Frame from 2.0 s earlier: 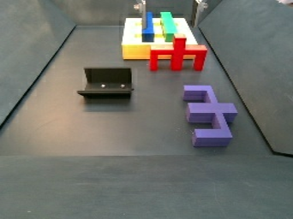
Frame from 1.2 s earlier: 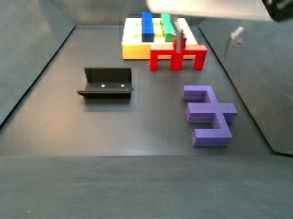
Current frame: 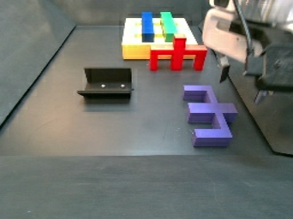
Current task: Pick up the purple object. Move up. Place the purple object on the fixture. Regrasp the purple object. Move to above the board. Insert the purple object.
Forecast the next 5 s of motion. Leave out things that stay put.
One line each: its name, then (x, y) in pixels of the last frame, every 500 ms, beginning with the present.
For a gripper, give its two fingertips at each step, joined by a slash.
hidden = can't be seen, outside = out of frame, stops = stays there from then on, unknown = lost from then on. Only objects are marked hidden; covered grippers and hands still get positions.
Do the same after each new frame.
purple three-pronged block: (210, 116) (210, 116) (210, 116) (210, 116) (210, 115) (210, 114) (210, 113) (210, 109) (211, 108) (213, 94) (197, 90)
gripper: (222, 81)/(256, 100) (226, 90)/(252, 114) (224, 97)/(243, 122) (221, 102)/(236, 128) (218, 102)/(230, 127) (222, 108)/(227, 119) (223, 106)/(227, 117) (222, 102)/(227, 113) (222, 102)/(227, 113) (227, 85)/(233, 95) (210, 83)/(216, 94)

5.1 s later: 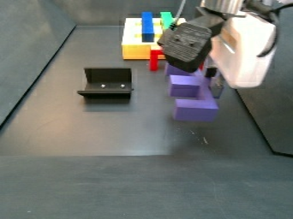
purple three-pronged block: (193, 89) (177, 83) (161, 77) (148, 71) (136, 65) (130, 59) (125, 53) (120, 48) (112, 45) (104, 37) (100, 34)
gripper: (208, 83)/(213, 94) (189, 74)/(194, 84) (174, 68)/(180, 77) (162, 60)/(169, 68) (148, 53)/(157, 60) (139, 47)/(148, 53) (132, 41)/(142, 45) (125, 33)/(137, 37) (115, 30)/(128, 35) (104, 17)/(119, 22) (95, 7)/(112, 12)

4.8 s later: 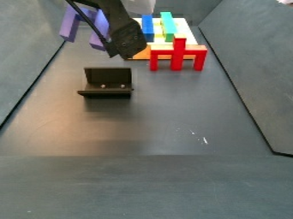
purple three-pronged block: (98, 29) (102, 41) (104, 57) (106, 68) (108, 73) stops
gripper: (98, 8)/(114, 13) (94, 21)/(111, 23) (93, 41)/(109, 40) (97, 52)/(112, 51) (99, 57)/(113, 56) (87, 58)/(121, 57) (86, 57)/(120, 56) (85, 54)/(119, 53) (86, 55)/(119, 53) (88, 54)/(122, 52) (91, 53)/(125, 52)

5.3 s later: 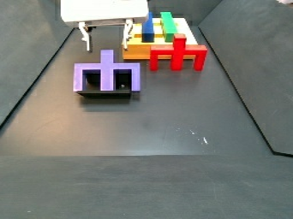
purple three-pronged block: (107, 75) (107, 75) (107, 75) (107, 75) (107, 74) (107, 74) (108, 73) (107, 61) (105, 47) hidden hidden
gripper: (90, 51)/(124, 49) (89, 52)/(122, 49) (90, 59)/(123, 56) (92, 60)/(125, 57) (91, 62)/(123, 60) (100, 62)/(114, 61) (101, 62)/(116, 61) (102, 61)/(117, 60) (101, 53)/(116, 52) outside outside

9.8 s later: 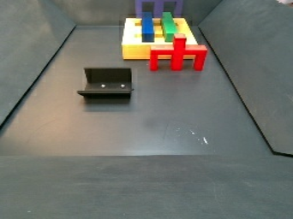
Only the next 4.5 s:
purple three-pronged block: (159, 4) (159, 4) (158, 5) (158, 8) (156, 11) (157, 11) (156, 12) (157, 13) (157, 14) (157, 16)
gripper: outside outside outside outside outside (150, 0)/outside (150, 1)/(161, 1) (150, 2)/(161, 1) (150, 3)/(161, 2) (149, 6)/(160, 6)

